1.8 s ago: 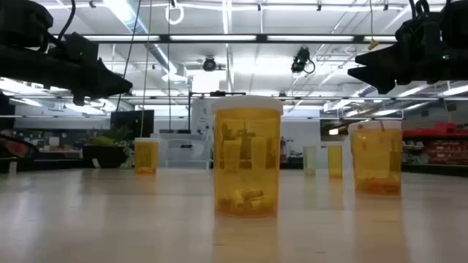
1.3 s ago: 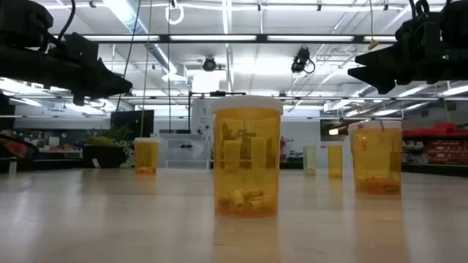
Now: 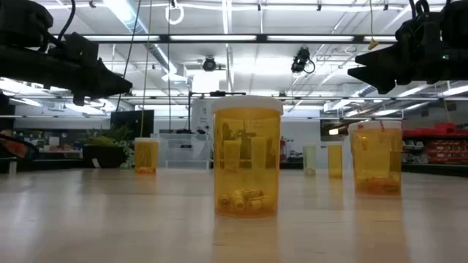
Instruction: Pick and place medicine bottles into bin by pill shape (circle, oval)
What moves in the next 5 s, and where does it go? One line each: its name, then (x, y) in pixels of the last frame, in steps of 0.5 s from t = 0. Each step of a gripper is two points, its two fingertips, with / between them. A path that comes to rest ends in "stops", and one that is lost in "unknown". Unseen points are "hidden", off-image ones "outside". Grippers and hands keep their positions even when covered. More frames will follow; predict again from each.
robot's right gripper: (353, 63)/(346, 75) (353, 63)/(346, 75) (353, 63)/(346, 75) (353, 63)/(346, 75) (353, 62)/(346, 75) (353, 60)/(347, 76) (351, 87)/(349, 103) (345, 108)/(347, 123) (325, 101)/(332, 112) (298, 100)/(307, 108) (280, 98)/(291, 104)

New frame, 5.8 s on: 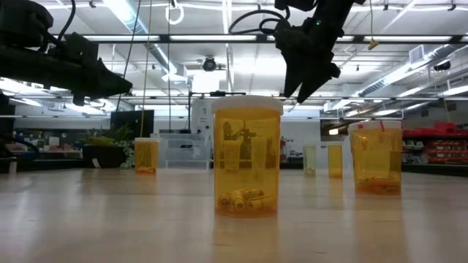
slim amber pill bottle: (335, 160) (335, 160) (335, 160) (335, 160) (336, 159) (337, 159) (334, 147) (320, 125) (322, 125) (328, 129) (334, 134)
robot's right gripper: (289, 97)/(301, 102) (312, 124)/(326, 124) (329, 135)/(342, 135) (333, 153)/(345, 150) (334, 158)/(343, 155) (336, 158)/(342, 156) (339, 145)/(345, 144) (325, 129)/(332, 130) (307, 102)/(314, 103) (318, 115)/(325, 115) (332, 135)/(338, 134)

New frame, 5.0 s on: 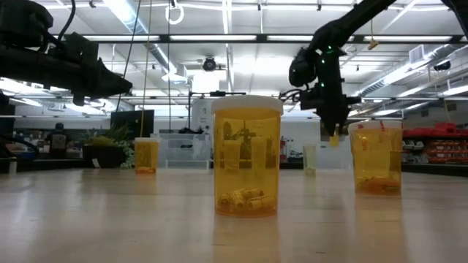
slim amber pill bottle: (334, 134) (336, 140) (337, 146) (338, 150) (338, 150) hidden hidden hidden hidden hidden hidden
robot's right gripper: (332, 135)/(338, 134) (338, 151)/(345, 149) (338, 152)/(346, 150) (338, 152)/(346, 150) (338, 152)/(346, 150) (327, 144)/(340, 141) (301, 122)/(313, 121) (287, 116)/(299, 117) (297, 129)/(309, 129) (297, 139)/(310, 140) (302, 150)/(314, 150)

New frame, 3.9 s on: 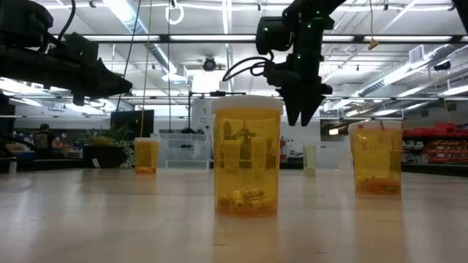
pale translucent pill bottle: (310, 159) (310, 159) (310, 159) (311, 158) (314, 156) (317, 144) (320, 132) (320, 133) (323, 146) hidden hidden
robot's right gripper: (293, 125)/(305, 125) (299, 140)/(311, 141) (303, 148)/(316, 148) (304, 153)/(314, 153) (310, 151)/(317, 150) (309, 125)/(315, 124) (318, 125)/(324, 123) (314, 130)/(321, 129) (321, 150)/(328, 148) (319, 152)/(328, 150) (311, 132)/(320, 131)

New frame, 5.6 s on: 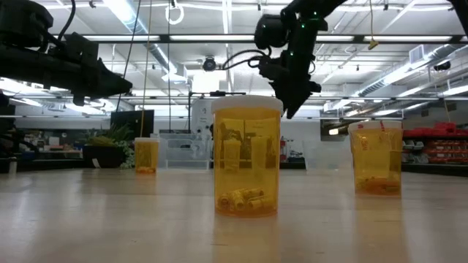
pale translucent pill bottle: (258, 155) (258, 155) (258, 155) (258, 155) (258, 155) (263, 152) (285, 135) (307, 118) (329, 107) (349, 119) (358, 137)
robot's right gripper: (280, 115)/(289, 117) (253, 96)/(262, 102) (225, 109)/(233, 112) (230, 114)/(235, 117) (253, 148)/(256, 147) (261, 164)/(263, 161) (274, 156)/(274, 154) (286, 121)/(288, 121) (327, 108)/(331, 108) (348, 123)/(353, 121) (355, 145)/(361, 144)

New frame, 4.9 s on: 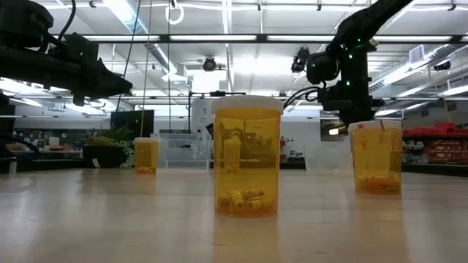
amber pill bottle with red marks: (376, 158) (376, 158) (376, 158) (376, 158) (376, 158) (376, 158) (376, 158) (376, 158) (352, 158) (321, 157) (291, 157)
robot's right gripper: (354, 141)/(360, 139) (358, 157)/(365, 156) (356, 157)/(366, 156) (336, 132)/(345, 132) (323, 93)/(332, 96) (319, 93)/(325, 98) (364, 111)/(368, 117) (436, 142)/(441, 150) (390, 166)/(401, 168) (331, 163)/(342, 165) (297, 160)/(307, 162)

